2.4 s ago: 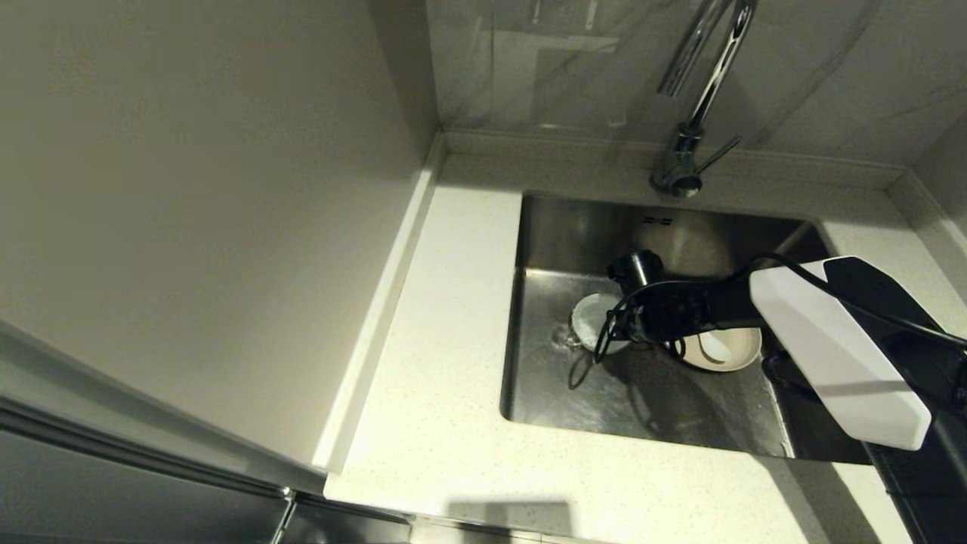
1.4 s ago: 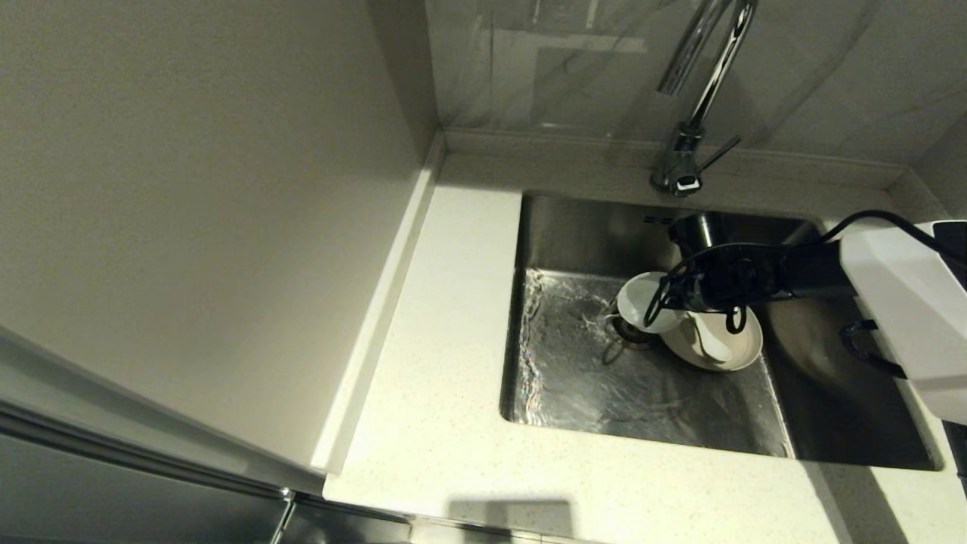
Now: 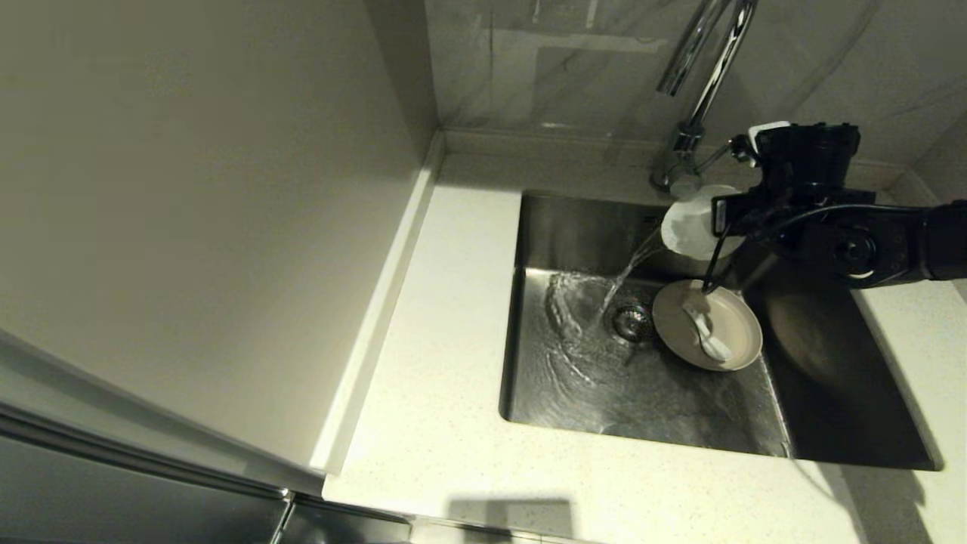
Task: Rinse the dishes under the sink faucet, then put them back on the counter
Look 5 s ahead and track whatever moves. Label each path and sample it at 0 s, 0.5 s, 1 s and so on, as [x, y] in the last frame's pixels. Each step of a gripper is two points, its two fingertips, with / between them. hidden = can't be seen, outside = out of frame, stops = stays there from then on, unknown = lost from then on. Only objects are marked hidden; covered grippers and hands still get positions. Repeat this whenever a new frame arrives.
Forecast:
white bowl: [704, 224] [708, 244] [727, 233] [736, 200] [722, 182] [718, 158] [790, 77] [850, 14] [868, 3] [887, 4] [872, 36]
robot's right gripper: [737, 204]/[739, 204] [745, 231]/[747, 231] [765, 220]/[766, 219] [780, 183]/[782, 182] [756, 164]/[758, 163] [752, 141]/[754, 140] [842, 56]/[845, 55] outside outside outside outside

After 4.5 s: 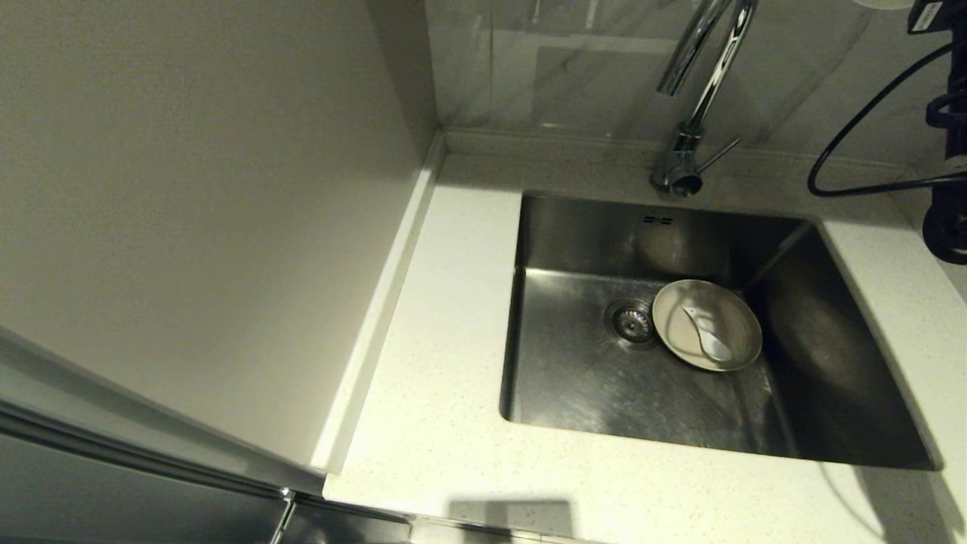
white bowl: [891, 0] [867, 36] [929, 90] [956, 193] [956, 238] [953, 277] [941, 307] [940, 311] stops
robot's right gripper: outside outside outside outside outside outside outside outside [965, 291]/outside [951, 248]/outside [822, 232]/[901, 215]

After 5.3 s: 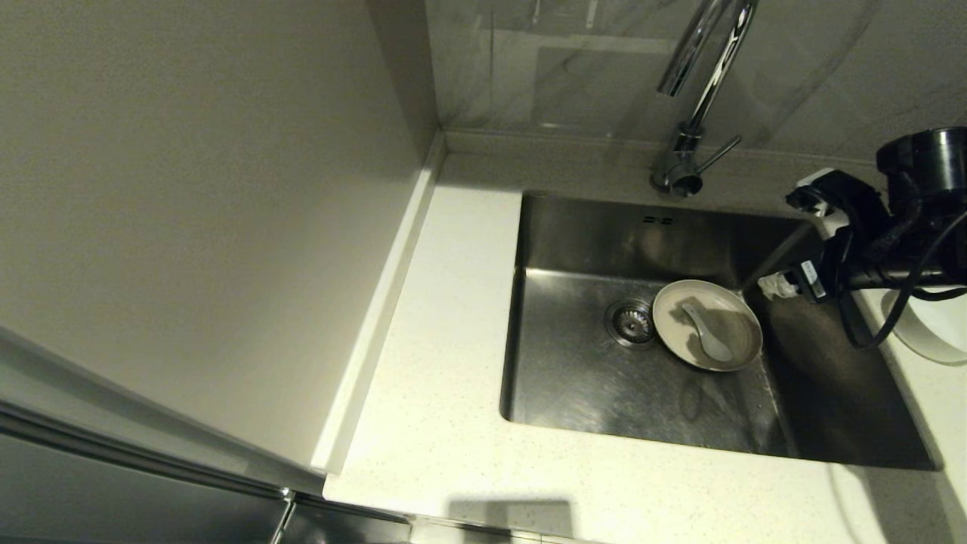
white soup spoon: [707, 334] [707, 334] [707, 334] [707, 334] [707, 334] [707, 334] [708, 335] [709, 335] [713, 336] [720, 336] [729, 326]
robot's right gripper: [768, 286]/[834, 258] [723, 299]/[781, 272] [704, 322]/[750, 300] [718, 312]/[721, 311] [705, 324]/[732, 311] [689, 316]/[730, 297] [680, 324]/[721, 303] [680, 335]/[723, 317] [680, 338]/[718, 324] [705, 336]/[706, 336] [714, 330]/[715, 329]

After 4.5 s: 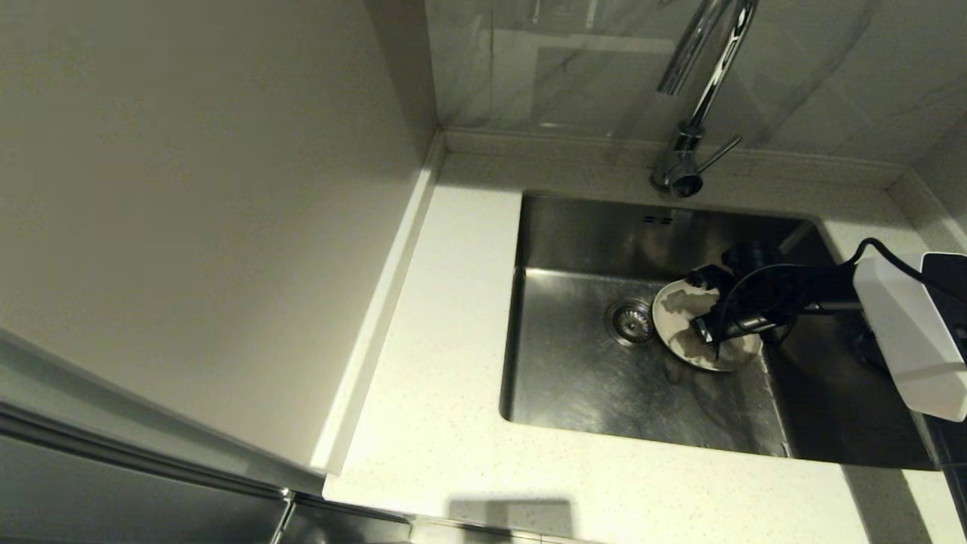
white soup spoon: [719, 337] [729, 327] [745, 316] [786, 290] [860, 206] hidden [961, 323] [954, 316] [946, 307] [941, 299] [940, 296]
robot's right gripper: [702, 337]/[707, 335] [714, 331]/[715, 330] [734, 286]/[735, 285] [755, 302]/[756, 301] [882, 177]/[884, 177] outside outside outside outside [952, 263]/[954, 264] [943, 267]/[945, 268]

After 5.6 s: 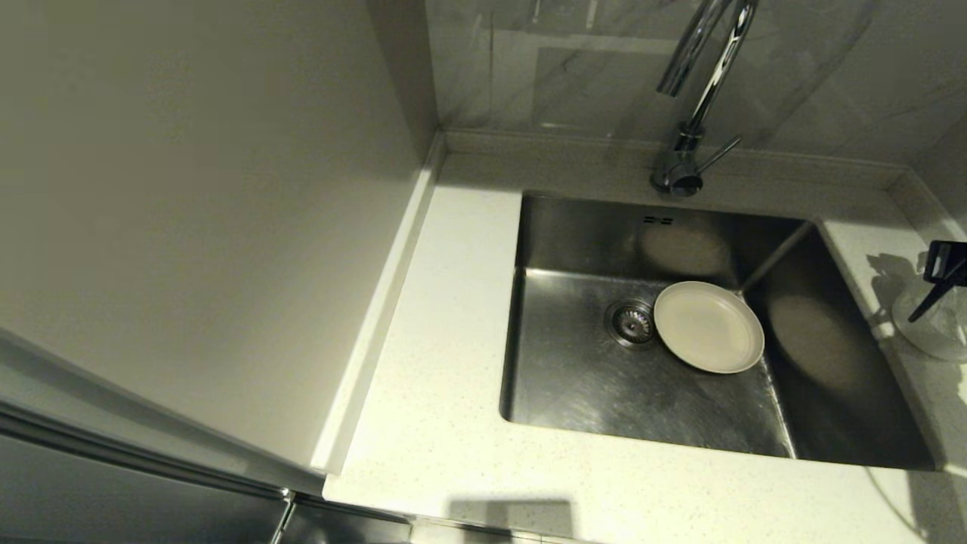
robot's right gripper: [926, 263]/outside [932, 230]/outside [868, 168]/[959, 154] [826, 231]/[855, 224] [776, 278]/[806, 266] [703, 324]/[750, 302] [672, 324]/[722, 300] [652, 337]/[701, 316] [634, 326]/[681, 307] [651, 328]/[699, 311] [652, 331]/[701, 313]

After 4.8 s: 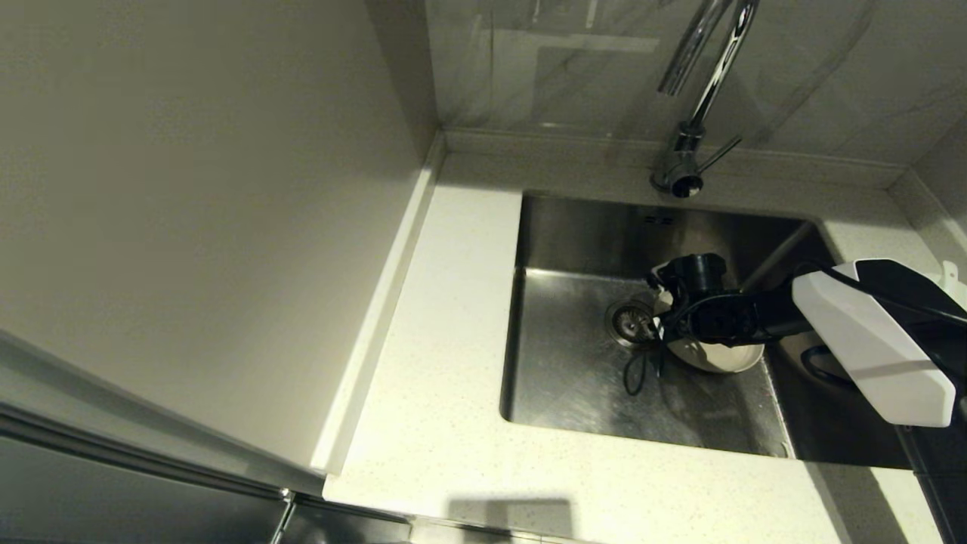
beige plate: [709, 326] [714, 325] [722, 323] [737, 317] [768, 307] [763, 301] [699, 284] [610, 253] [598, 247] [625, 251] [652, 256]
robot's right gripper: [652, 330]/[700, 313] [659, 330]/[696, 317] [679, 316]/[681, 316] [703, 304]/[705, 303] [734, 290]/[737, 290] [721, 284]/[724, 284] [662, 264]/[664, 264] [620, 189]/[621, 191] [584, 154]/[584, 157] [633, 146]/[632, 149] [676, 169]/[675, 172]

